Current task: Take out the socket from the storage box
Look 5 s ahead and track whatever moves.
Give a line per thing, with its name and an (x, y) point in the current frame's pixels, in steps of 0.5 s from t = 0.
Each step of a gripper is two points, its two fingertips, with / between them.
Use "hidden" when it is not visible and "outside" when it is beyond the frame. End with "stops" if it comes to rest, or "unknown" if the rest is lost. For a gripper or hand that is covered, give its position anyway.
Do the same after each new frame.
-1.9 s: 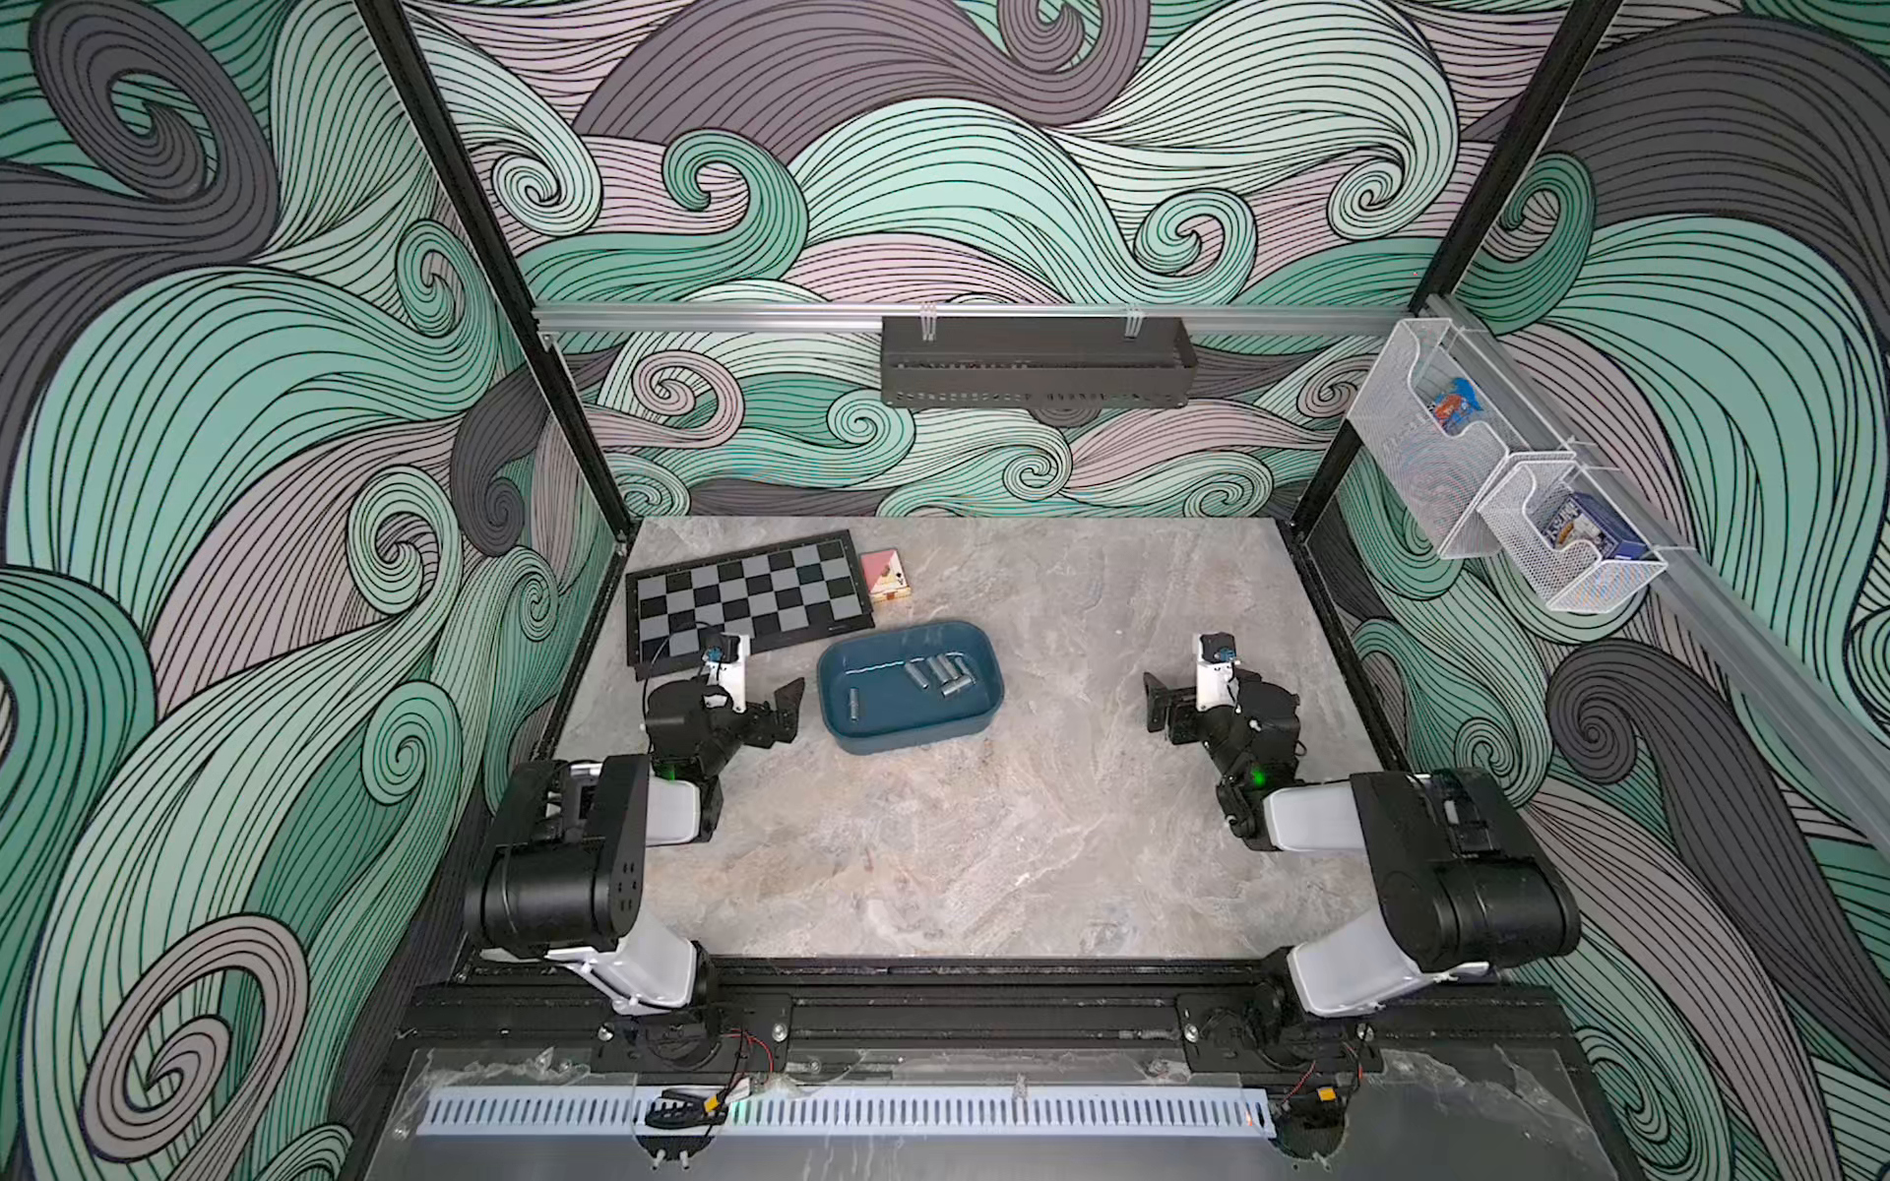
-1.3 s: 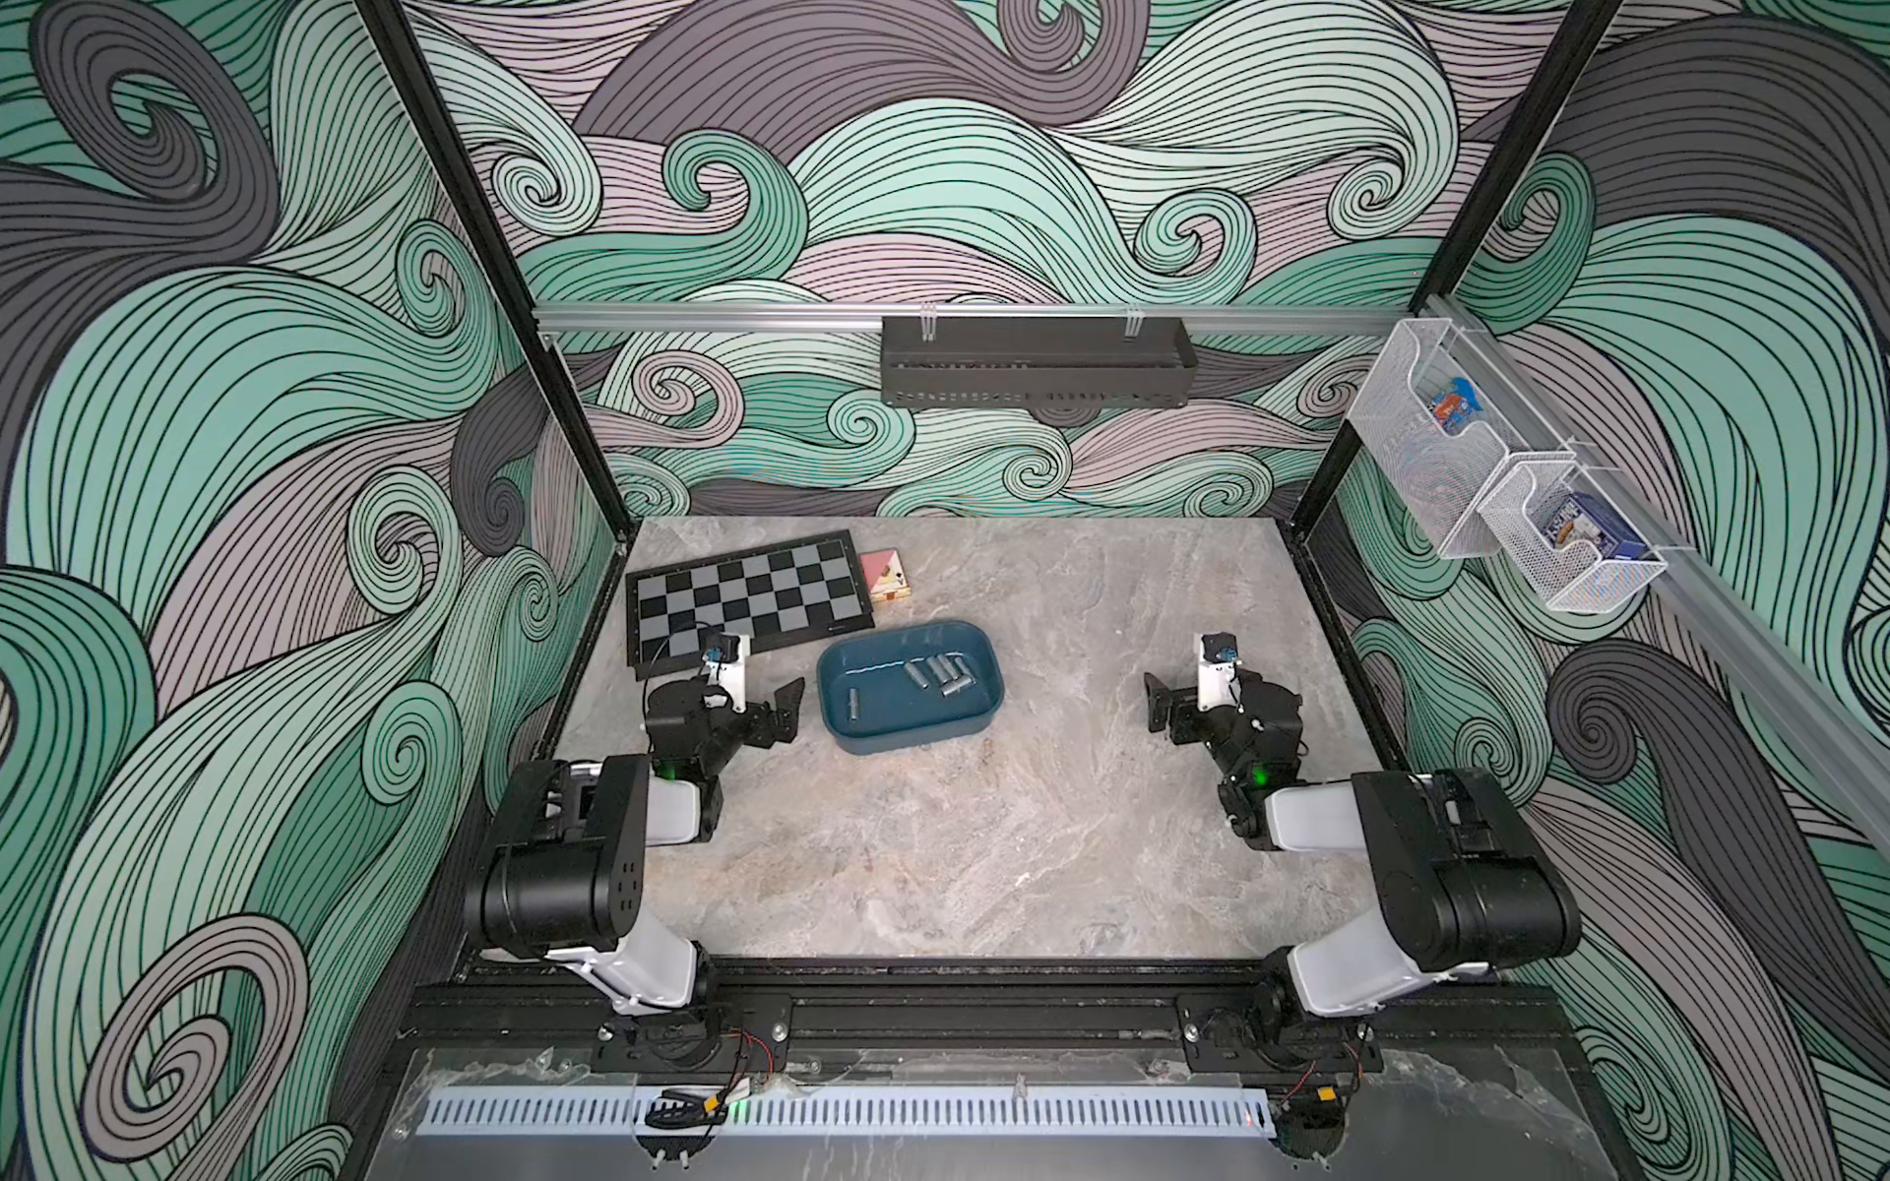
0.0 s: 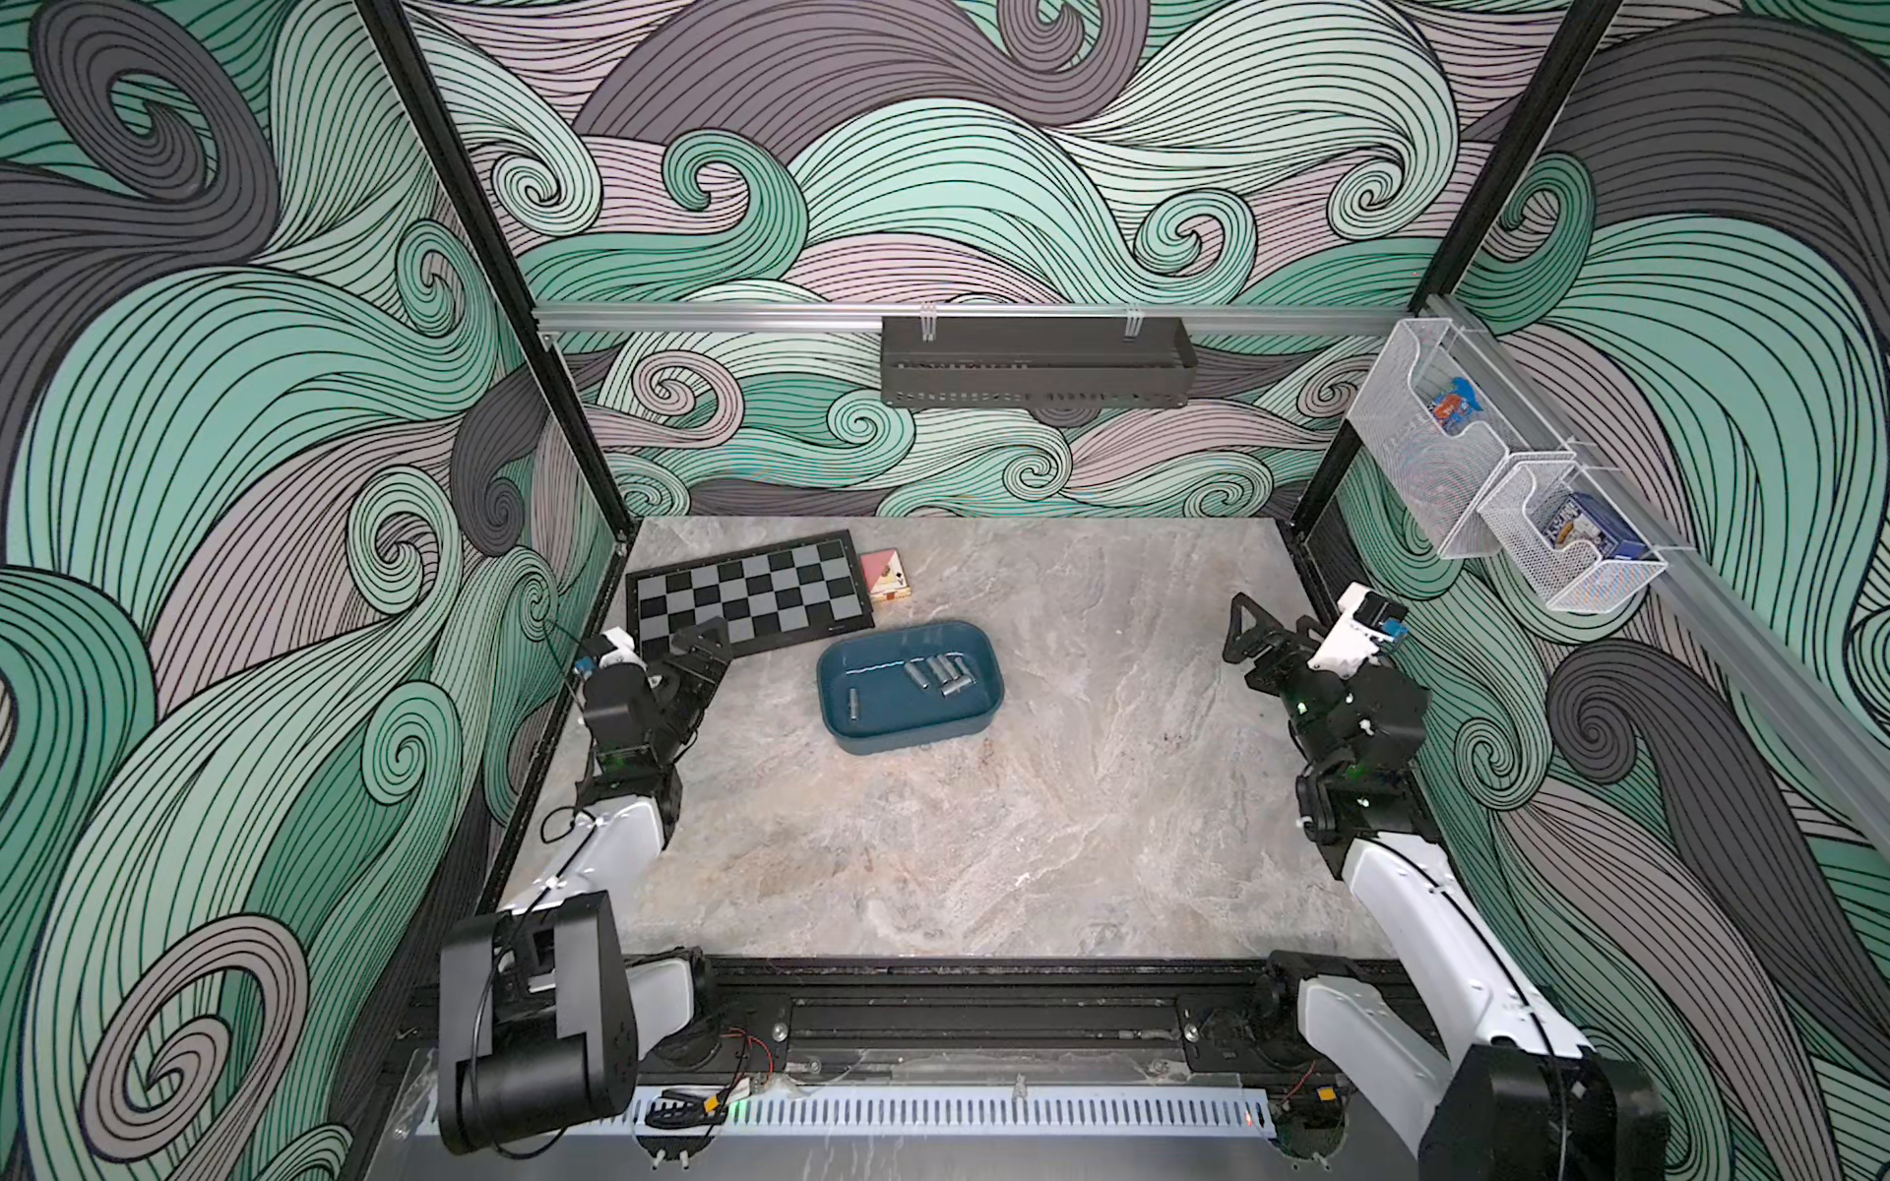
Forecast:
teal storage box: (910, 685) (910, 685) (910, 685) (916, 685) (937, 697) (955, 723) (957, 741) stops
metal socket: (916, 673) (916, 673) (916, 673) (919, 675) (939, 689) (965, 711) (969, 723) hidden hidden hidden hidden
metal socket: (854, 703) (854, 703) (854, 703) (855, 703) (872, 714) (905, 737) (942, 750) (935, 750) (907, 747) (877, 747) (888, 744)
metal socket: (936, 670) (936, 670) (936, 670) (939, 670) (959, 684) (981, 709) hidden hidden hidden hidden hidden
metal socket: (948, 667) (948, 667) (948, 667) (953, 667) (972, 681) (994, 707) hidden hidden hidden hidden (998, 726)
metal socket: (960, 664) (960, 664) (960, 664) (964, 664) (987, 678) (1009, 708) hidden hidden hidden (1010, 729) (1010, 729)
metal socket: (957, 685) (957, 685) (957, 685) (961, 685) (981, 699) (1003, 735) (1015, 774) (1011, 771) (1001, 756) stops
left gripper: (709, 623)/(727, 658) (787, 667)/(802, 690) (811, 675)/(822, 690) (824, 679)/(835, 688) (845, 692)/(858, 695) (860, 713)/(875, 713) (856, 729)/(871, 729) stops
right gripper: (1237, 596)/(1225, 655) (1050, 625)/(1072, 668) (1013, 660)/(1042, 693) (1012, 678)/(1038, 707) (1023, 685)/(1045, 713) (1016, 699)/(1038, 725) (975, 722)/(998, 738) (956, 730)/(980, 738) stops

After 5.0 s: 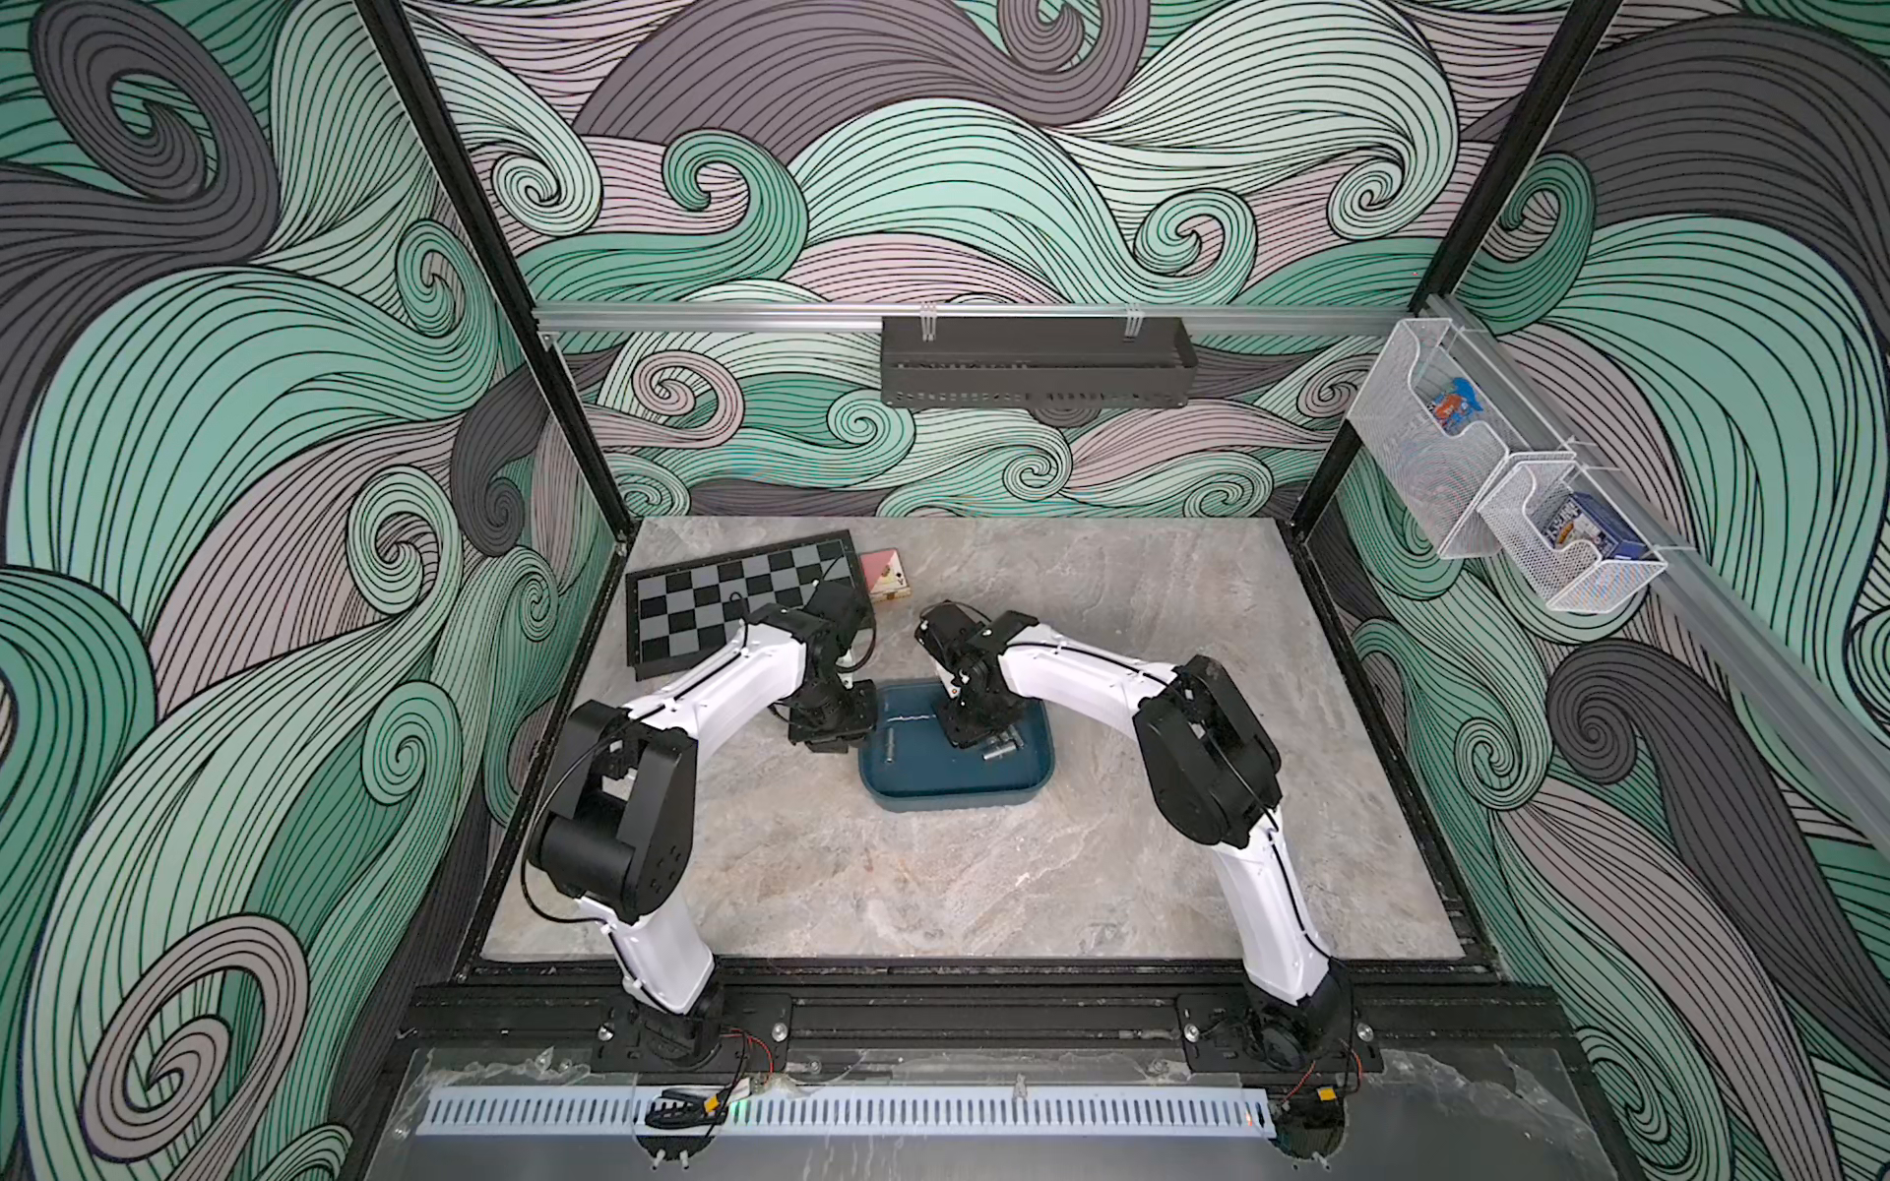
left gripper: (845, 735)/(868, 732) (833, 722)/(853, 718) (820, 740)/(841, 734) (817, 751)/(838, 745) (815, 759)/(836, 753) (815, 761)/(836, 756) (815, 757)/(836, 751) (882, 738)/(910, 740) (892, 740)/(921, 743) stops
right gripper: (954, 741)/(969, 741) (956, 723)/(970, 723) (1006, 691)/(1021, 691) (1046, 706)/(1061, 706) (1074, 718)/(1089, 718) (1067, 723)/(1084, 723) (1069, 711)/(1091, 711) stops

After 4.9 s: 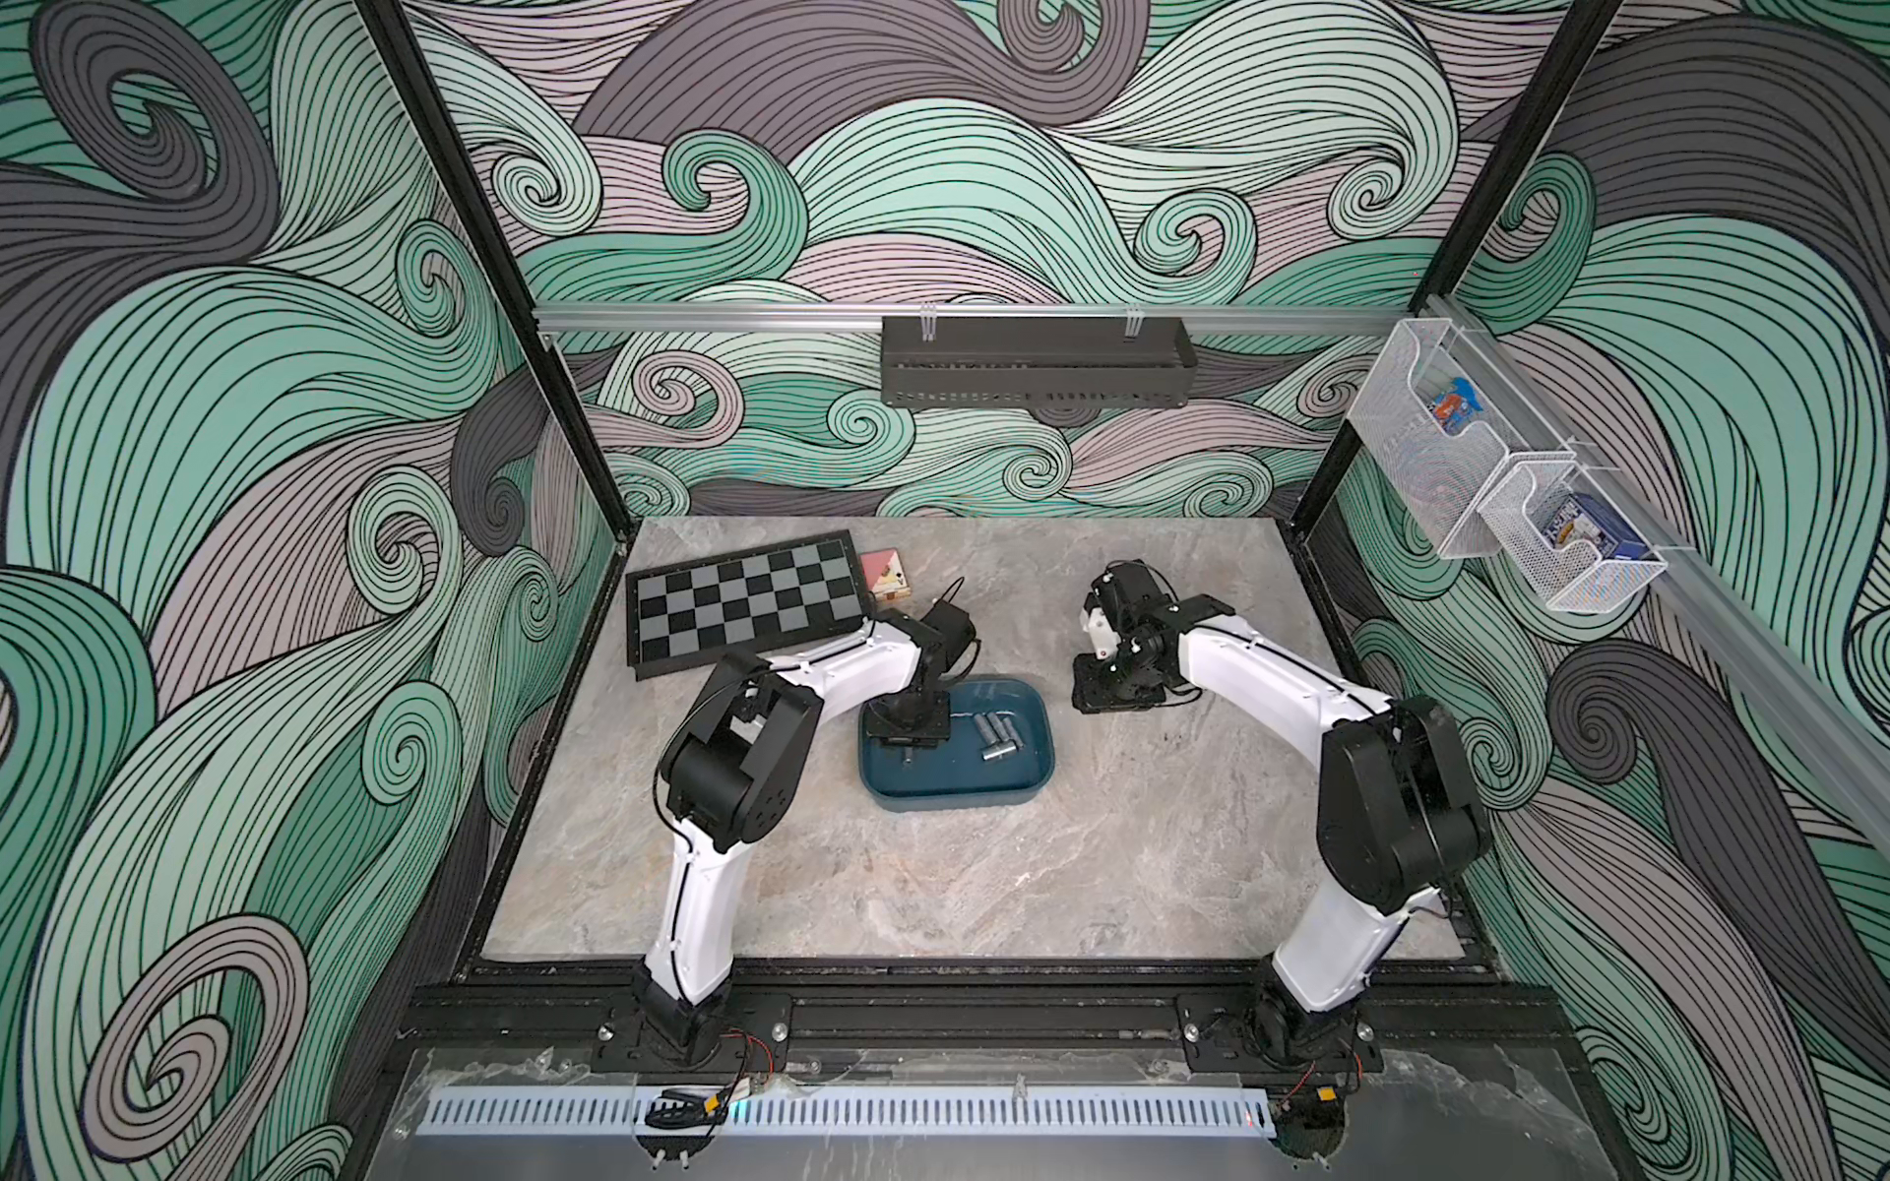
metal socket: (910, 750) (907, 747) (836, 730) (805, 732) (816, 748) stops
left gripper: (901, 747)/(918, 750) (898, 742)/(916, 745) (827, 724)/(845, 725) (796, 726)/(814, 726) (806, 742)/(824, 742) (808, 747)/(829, 747) (802, 746)/(827, 745) (794, 753)/(814, 748) stops
right gripper: (1078, 709)/(1101, 709) (1075, 709)/(1099, 709) (1075, 709)/(1099, 709) (1075, 710)/(1099, 710) (1075, 712)/(1099, 712) (1075, 712)/(1099, 712) (1068, 709)/(1092, 710) (1035, 696)/(1059, 700) (983, 706)/(1007, 712) (969, 726)/(992, 729) (972, 735)/(992, 735)

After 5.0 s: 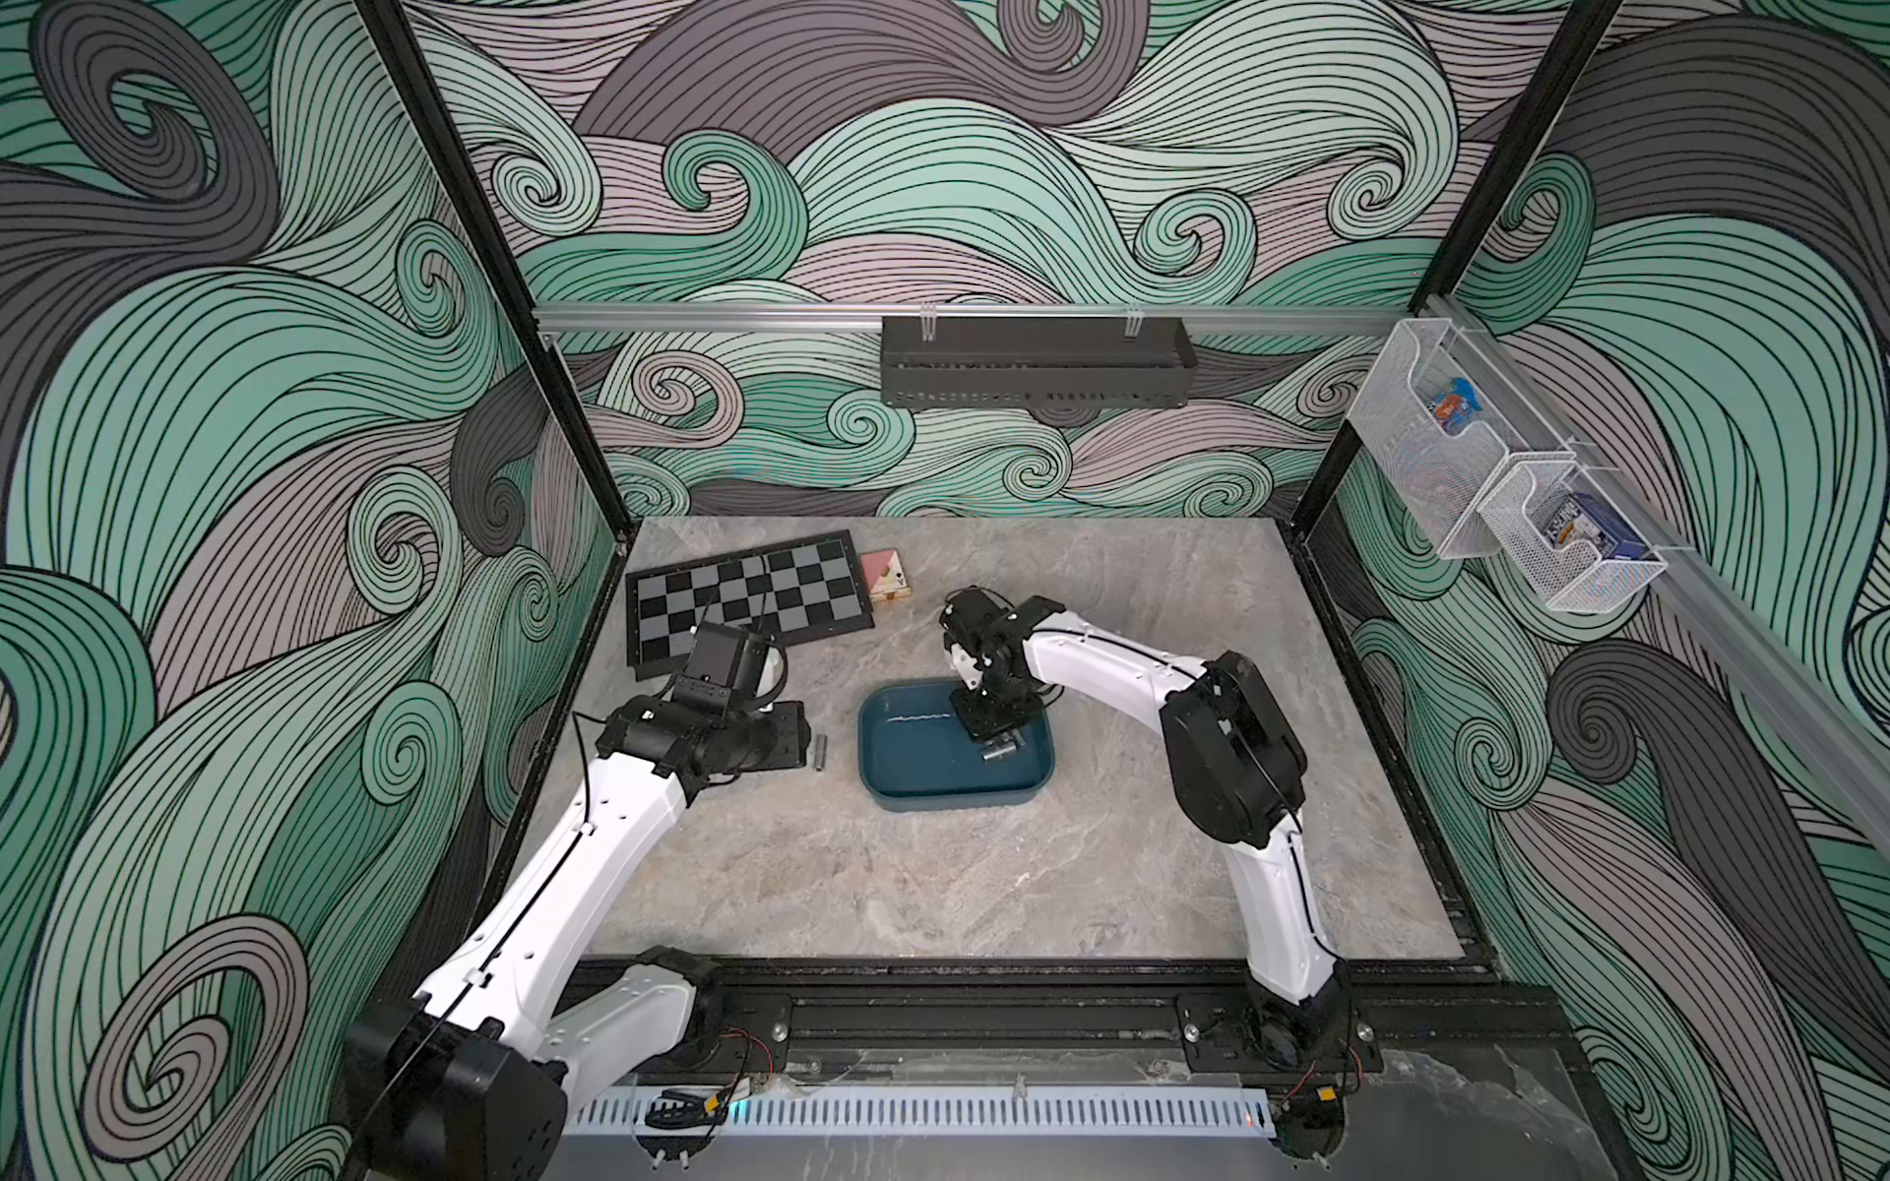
left gripper: (789, 762)/(809, 753) (789, 762)/(809, 753) (789, 762)/(809, 753) (789, 762)/(809, 753) (789, 762)/(809, 753) (789, 762)/(809, 753) (789, 762)/(809, 753) (792, 762)/(812, 753) (820, 760)/(840, 751) (913, 743)/(936, 739) (979, 734)/(1002, 734)
right gripper: (972, 735)/(992, 735) (972, 735)/(989, 734) (972, 735)/(987, 732) (986, 691)/(1001, 688) (1043, 701)/(1057, 698) (1064, 712)/(1079, 709) (1059, 719)/(1075, 716) (1056, 719)/(1076, 716) (1059, 711)/(1083, 709) (1081, 707)/(1104, 707) (1091, 710)/(1115, 710)

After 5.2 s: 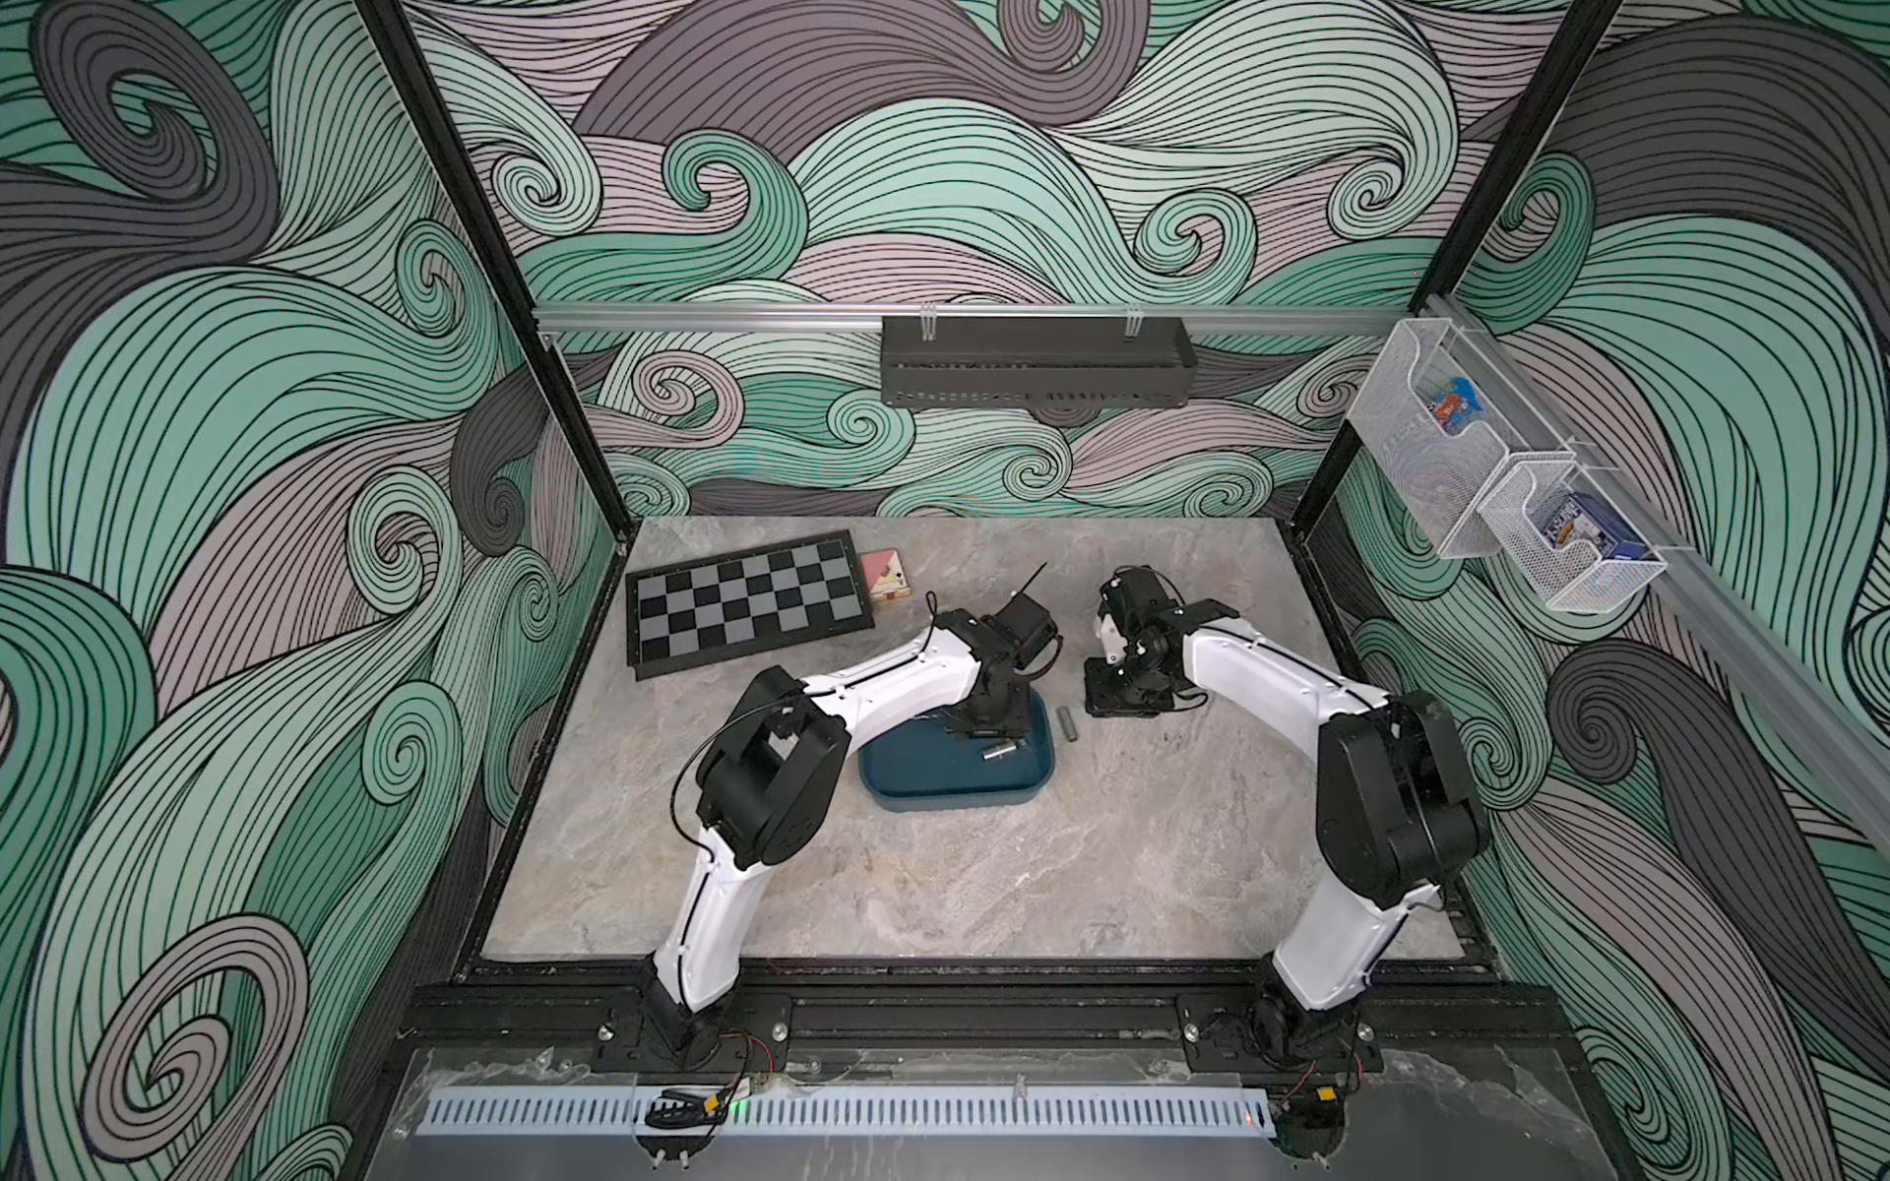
metal socket: hidden (1001, 726) (1001, 726) hidden hidden hidden hidden hidden (792, 750) stops
left gripper: (989, 735)/(1013, 735) (992, 729)/(1016, 729) (989, 733)/(1012, 733) (989, 735)/(1007, 735) (985, 726)/(1002, 726) (928, 712)/(946, 712) (797, 728)/(815, 728) (783, 729)/(801, 729) (783, 747)/(800, 747) stops

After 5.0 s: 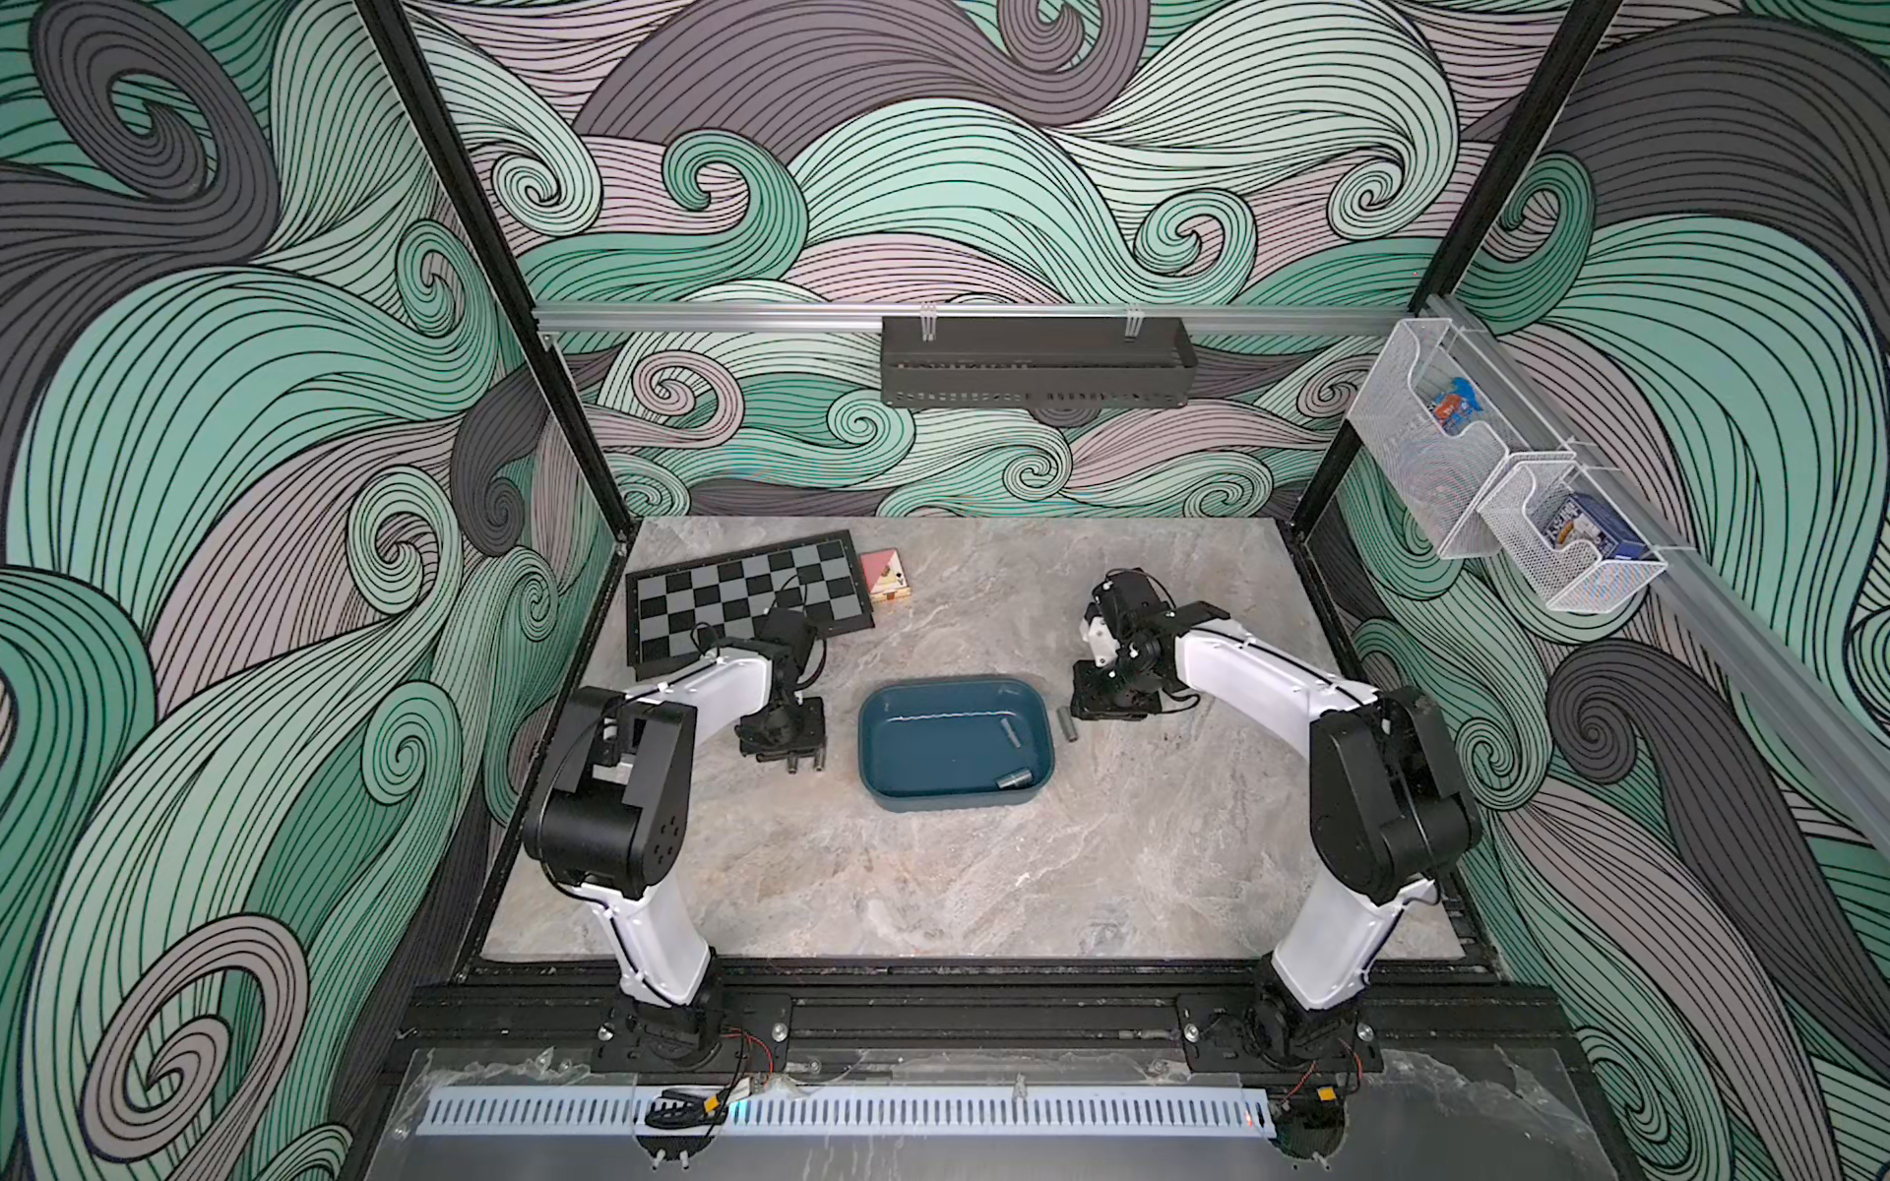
metal socket: (1010, 729) (1010, 729) (1010, 729) (1010, 729) hidden hidden hidden hidden hidden (1099, 717) (1096, 728)
right gripper: (1078, 715)/(1101, 715) (1078, 709)/(1101, 709) (1033, 705)/(1056, 707) (999, 714)/(1023, 716) (994, 729)/(1018, 727) (994, 737)/(1016, 732) (995, 738)/(1011, 732) (998, 724)/(1013, 718) (1042, 685)/(1057, 682) (1087, 710)/(1101, 707) (1087, 720)/(1102, 717)

